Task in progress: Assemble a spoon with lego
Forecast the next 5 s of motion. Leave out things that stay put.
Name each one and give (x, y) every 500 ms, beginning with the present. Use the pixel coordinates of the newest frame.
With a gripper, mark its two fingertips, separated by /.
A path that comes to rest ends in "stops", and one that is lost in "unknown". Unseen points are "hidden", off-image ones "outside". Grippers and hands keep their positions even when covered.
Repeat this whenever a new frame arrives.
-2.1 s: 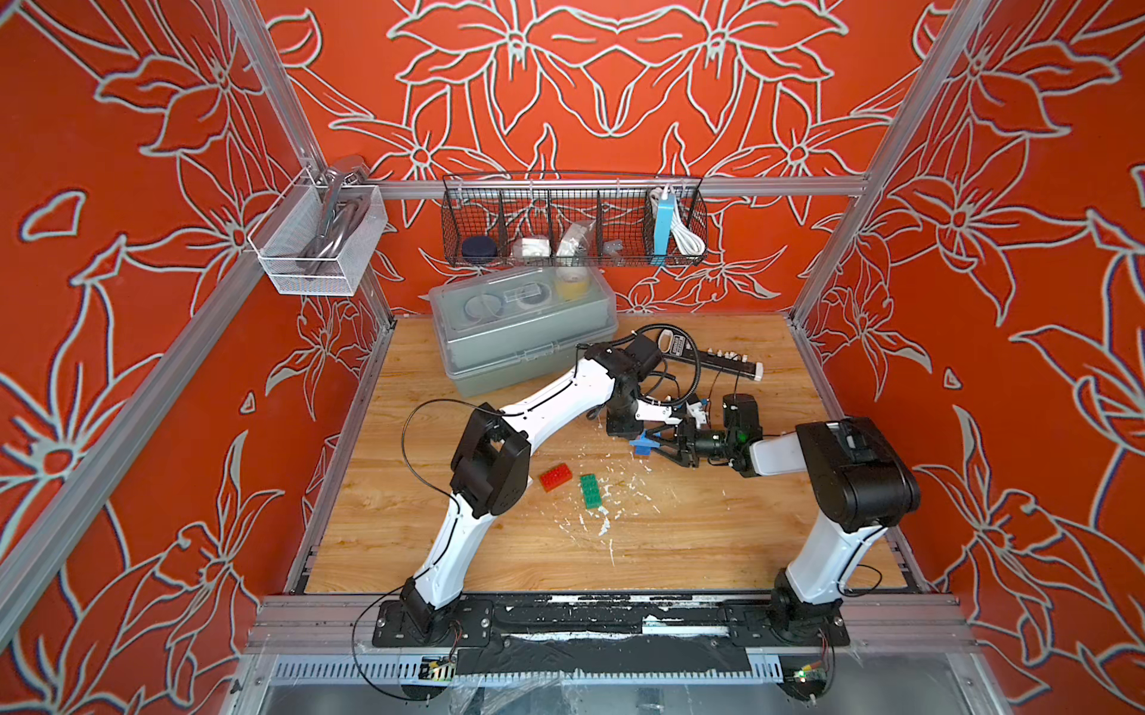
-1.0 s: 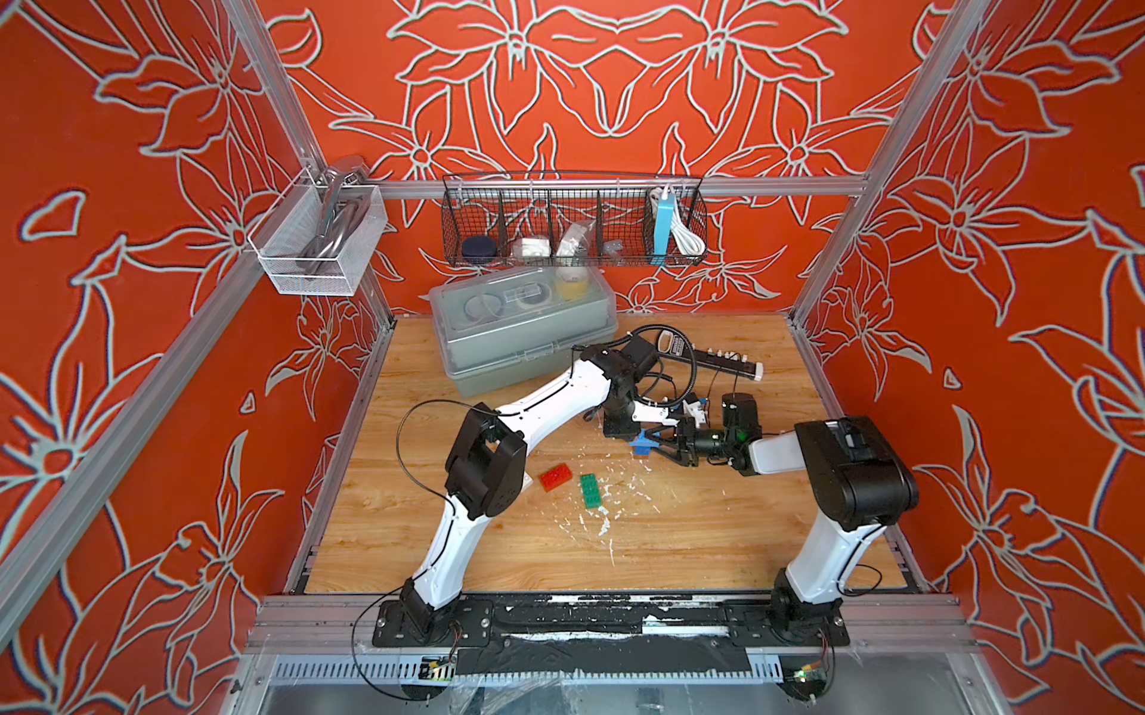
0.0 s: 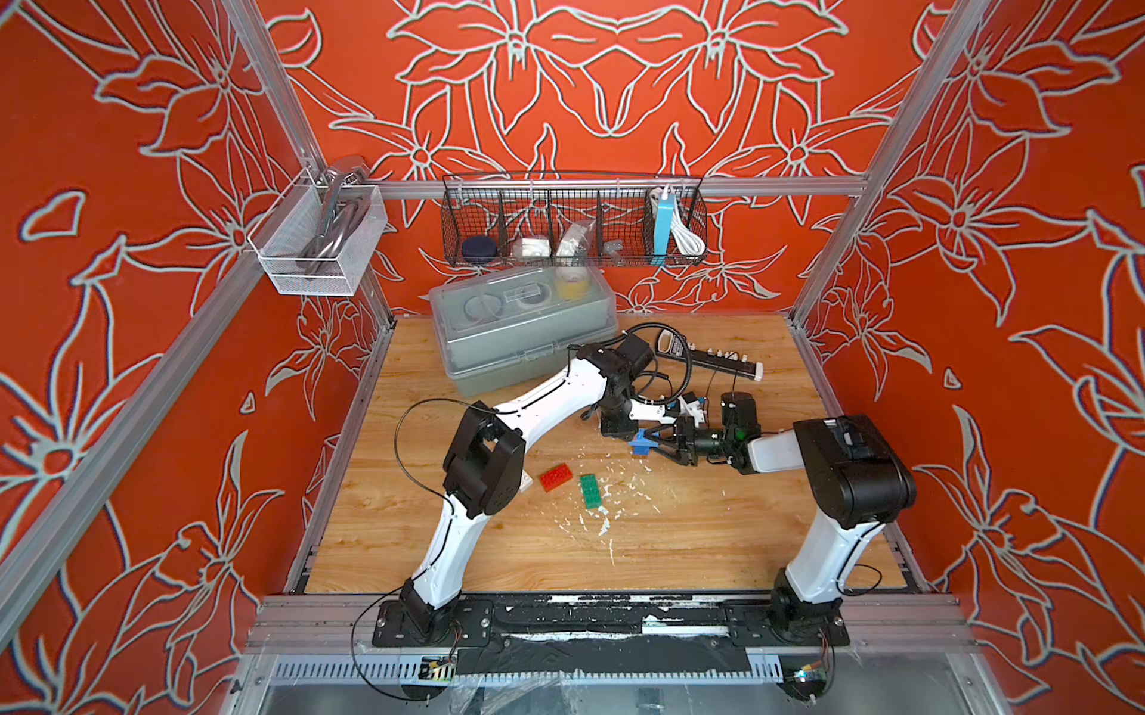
robot's left gripper: (629, 426)/(629, 438) (629, 427)/(629, 438) (630, 427)/(630, 439) (630, 420)/(630, 449) (629, 415)/(629, 456) (626, 412)/(627, 454) (568, 397)/(586, 440) (511, 387)/(551, 410) (471, 414)/(516, 417) stops
robot's right gripper: (645, 436)/(649, 447) (645, 436)/(649, 446) (645, 436)/(649, 446) (645, 436)/(648, 446) (643, 437)/(650, 452) (648, 430)/(656, 448) (681, 421)/(700, 434) (669, 425)/(702, 424) (604, 462)/(636, 446) (578, 480)/(602, 467) (575, 493)/(597, 480)

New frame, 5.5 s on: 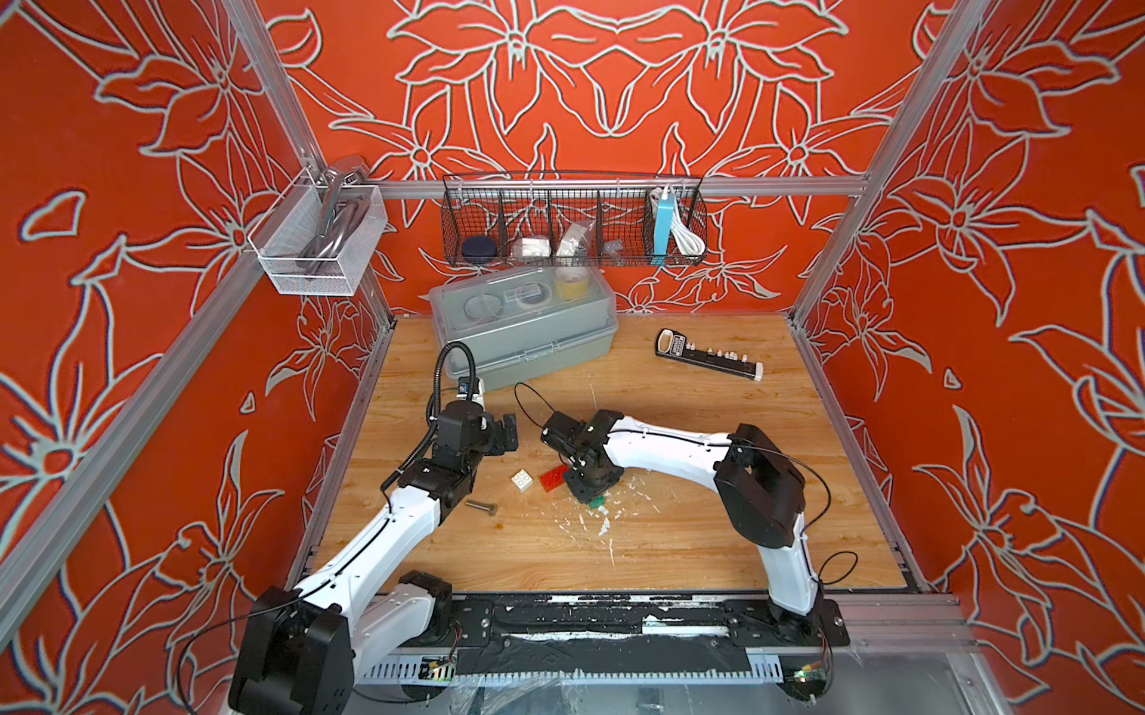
robot's left gripper: (467, 418)/(512, 416) (467, 418)/(512, 416) (467, 418)/(512, 416) (468, 419)/(513, 417) (468, 419)/(513, 418) (468, 419)/(513, 418) (468, 419)/(513, 418) (471, 419)/(516, 420) (506, 427)/(546, 437) (522, 431)/(559, 445) (524, 429)/(561, 444)
robot's right gripper: (585, 494)/(599, 484) (588, 499)/(602, 484) (591, 498)/(601, 486) (603, 502)/(611, 488) (604, 501)/(609, 489) (603, 504)/(611, 484) (601, 501)/(607, 488) (600, 483)/(606, 469) (666, 431)/(673, 417) (673, 438)/(673, 423) (661, 431)/(660, 417)

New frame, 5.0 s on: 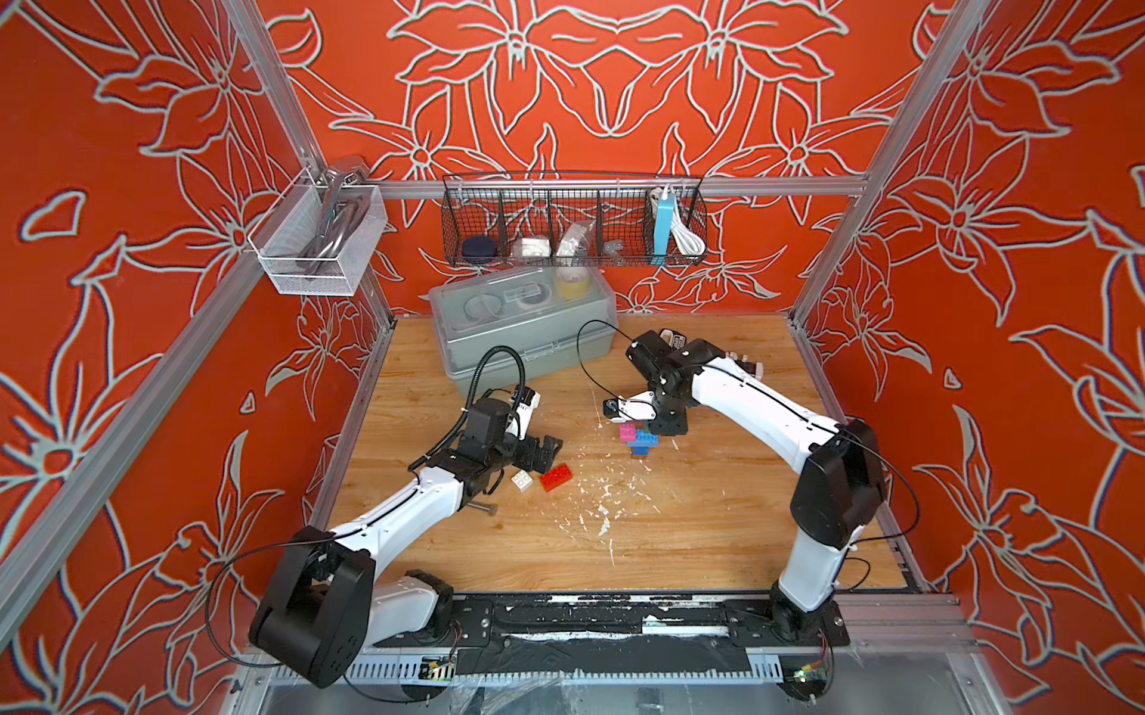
green lego brick: hidden hidden hidden hidden hidden (643, 431) (642, 431) hidden hidden (701, 442) (701, 442)
robot's right gripper: (661, 430)/(660, 416) (656, 434)/(654, 420) (654, 437)/(653, 423) (652, 438)/(650, 425) (650, 439)/(649, 426) (646, 438)/(644, 425) (646, 438)/(644, 425) (651, 434)/(650, 420) (693, 440)/(698, 428) stops

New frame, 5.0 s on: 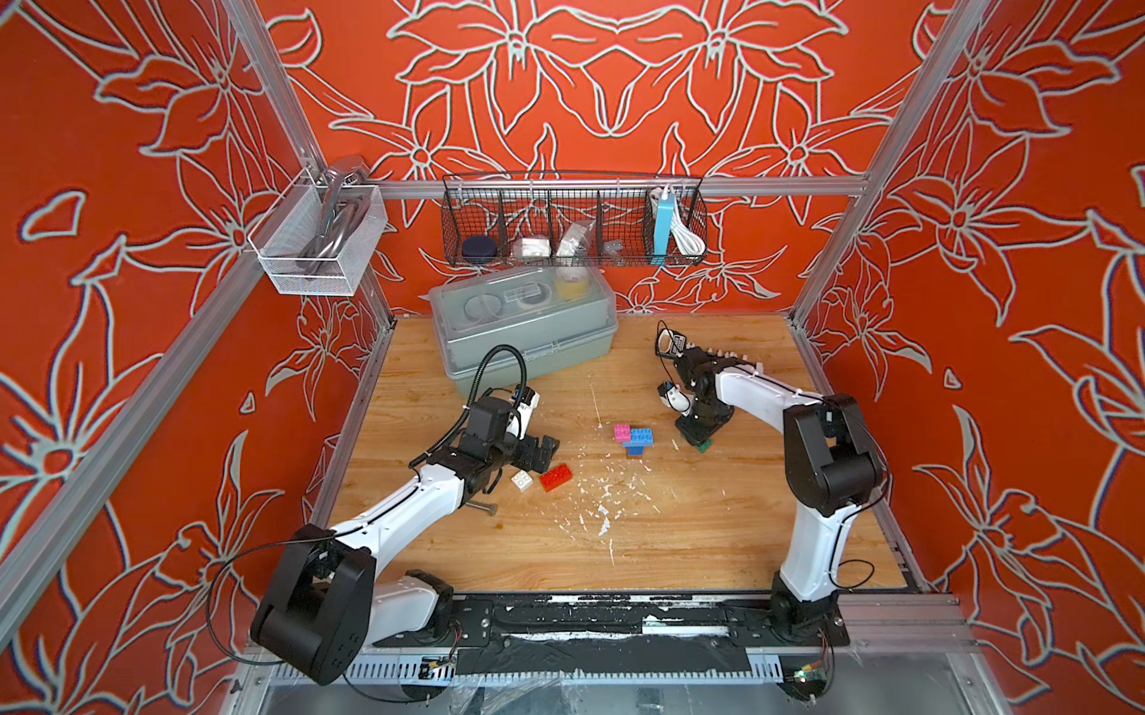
green lego brick: (701, 442) (699, 441) (699, 436) hidden hidden hidden (644, 431) (644, 431) (644, 433) (644, 433) hidden
robot's right gripper: (692, 442)/(705, 430) (690, 439)/(701, 429) (689, 432)/(697, 424) (662, 418)/(664, 406) (651, 430)/(650, 418) (646, 436)/(644, 424) (642, 438)/(640, 426) (641, 439)/(639, 427) (640, 441)/(639, 429) stops

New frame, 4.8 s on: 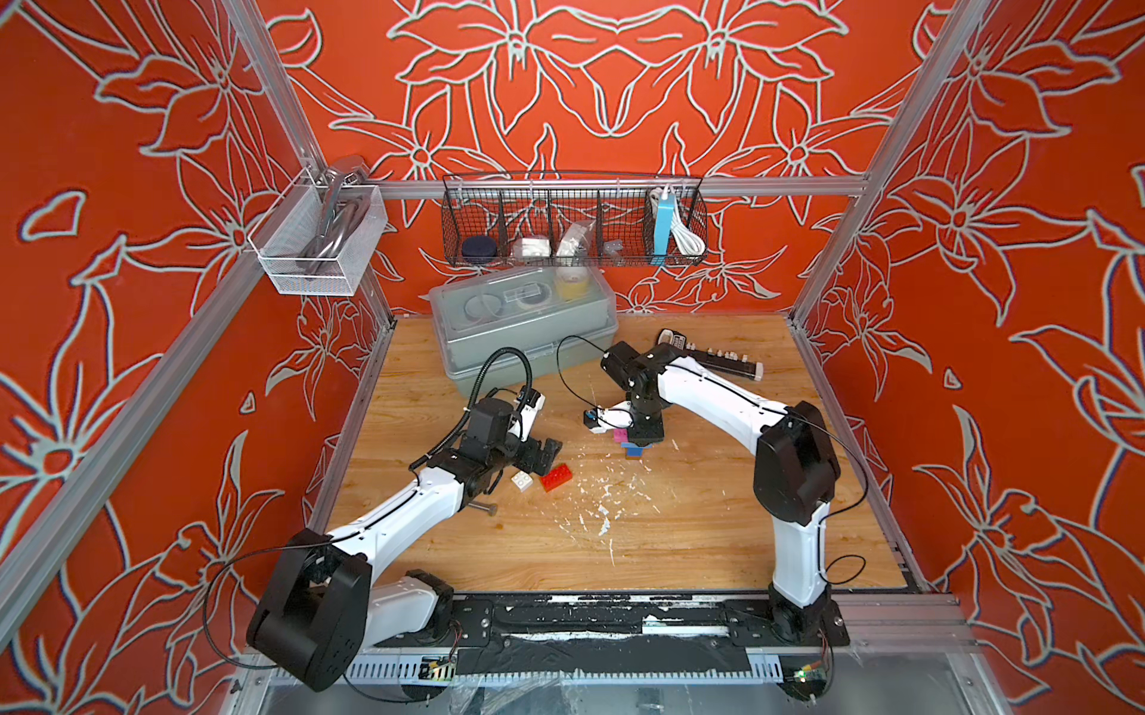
robot's left gripper: (524, 426)/(561, 446) (524, 426)/(561, 446) (523, 426)/(560, 446) (514, 427)/(553, 445) (495, 429)/(537, 442) (476, 436)/(520, 441) (467, 440)/(513, 443) (450, 442)/(498, 442) (432, 456)/(481, 452) stops
robot's right gripper: (640, 446)/(638, 429) (640, 451)/(637, 427) (641, 438)/(640, 407) (646, 419)/(651, 384) (628, 420)/(634, 384) (580, 443)/(581, 406) (561, 475)/(558, 444) (556, 482)/(553, 456) (558, 484)/(557, 467) stops

